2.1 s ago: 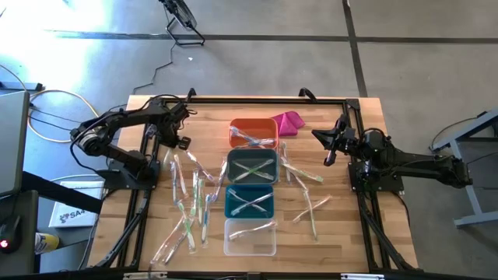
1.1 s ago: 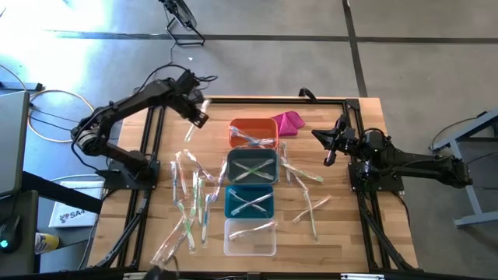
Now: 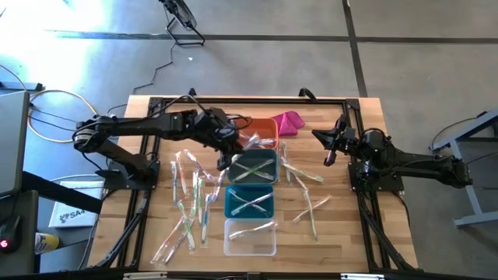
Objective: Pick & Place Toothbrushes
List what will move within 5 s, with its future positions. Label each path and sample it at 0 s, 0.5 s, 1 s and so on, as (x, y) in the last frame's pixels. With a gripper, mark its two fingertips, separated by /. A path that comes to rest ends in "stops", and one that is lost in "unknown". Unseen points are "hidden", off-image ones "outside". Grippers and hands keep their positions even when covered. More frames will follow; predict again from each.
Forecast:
wrapped pale green toothbrush: (242, 152) (250, 158) (255, 162) (255, 165) (254, 167) stops
robot's left gripper: (244, 150)/(244, 151) (253, 157)/(253, 158) (256, 163)/(256, 164) (255, 167)/(255, 168) (255, 162)/(256, 167) (259, 156)/(259, 161) (258, 151)/(258, 156) (260, 149)/(260, 155) (259, 144)/(259, 149) (232, 135)/(233, 141) (203, 137)/(204, 142)

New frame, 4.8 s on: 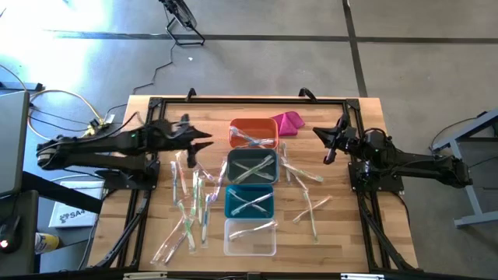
robot's left gripper: (212, 135)/(213, 141) (195, 138)/(196, 144) stops
robot's right gripper: (313, 128)/(313, 128) (313, 128)/(313, 128) (313, 128)/(313, 128) (312, 129)/(313, 129) (309, 129)/(309, 129) (301, 137)/(301, 137) (308, 165)/(308, 165) (308, 172)/(310, 167) (308, 175)/(310, 170) (307, 179)/(309, 173) (307, 178)/(309, 174)

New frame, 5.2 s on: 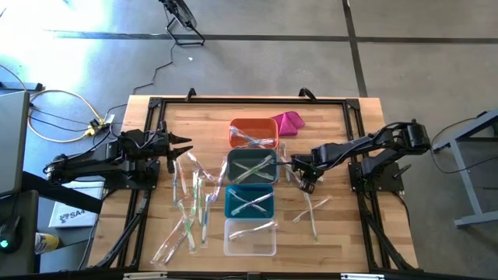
wrapped green toothbrush: (303, 172) (303, 171) (305, 166) (296, 150) (283, 137) (266, 144) (254, 154) (247, 159) (246, 162) (247, 165) (248, 168)
robot's right gripper: (308, 177)/(308, 175) (309, 175)/(309, 175) (312, 170)/(313, 170) (304, 153)/(304, 153) (286, 142)/(286, 141) (267, 148)/(268, 147) (257, 159)/(257, 159) (252, 165)/(252, 164) (253, 165)/(253, 165) (255, 169)/(255, 168) (258, 172)/(258, 172)

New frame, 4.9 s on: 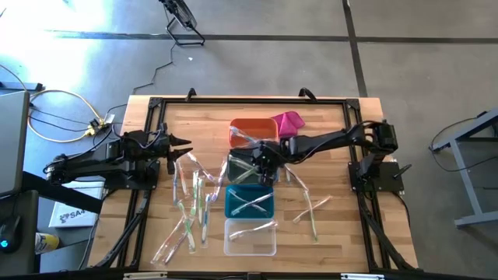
robot's right gripper: (258, 171)/(258, 171) (258, 174)/(258, 173) (257, 175)/(258, 170) (262, 169)/(263, 165) (262, 167)/(263, 163) (261, 160)/(262, 159) (264, 160)/(264, 160) (271, 157)/(271, 157) (286, 151)/(286, 151) (289, 154)/(289, 154) (291, 153)/(291, 153)

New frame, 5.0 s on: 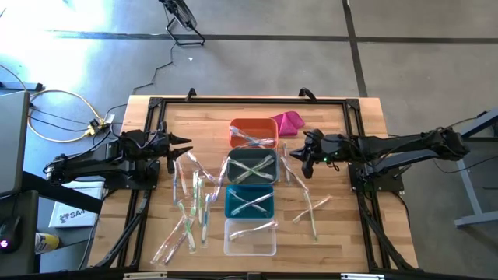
robot's right gripper: (291, 153)/(291, 153) (296, 151)/(296, 151) (294, 159)/(294, 159) (294, 162)/(294, 162) (294, 162)/(297, 157) (296, 171)/(299, 167) (296, 181)/(299, 178) (297, 184)/(300, 180) stops

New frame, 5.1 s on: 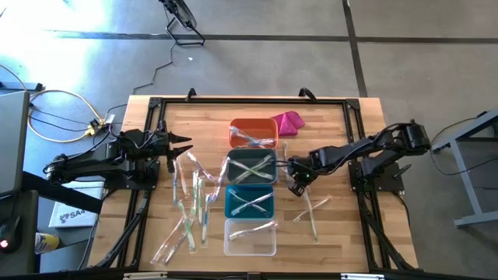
wrapped white toothbrush: (294, 174) (297, 157) (291, 138) (268, 135) (261, 148) (253, 160) (248, 173) (246, 185) (245, 197) stops
robot's right gripper: (297, 181)/(297, 181) (307, 164)/(307, 163) (301, 146)/(302, 145) (275, 139)/(275, 138) (265, 154)/(266, 154) (259, 169)/(259, 168) (257, 183)/(257, 182) (255, 197)/(255, 196) (255, 202)/(255, 201) (257, 203)/(257, 202) (257, 207)/(258, 203)

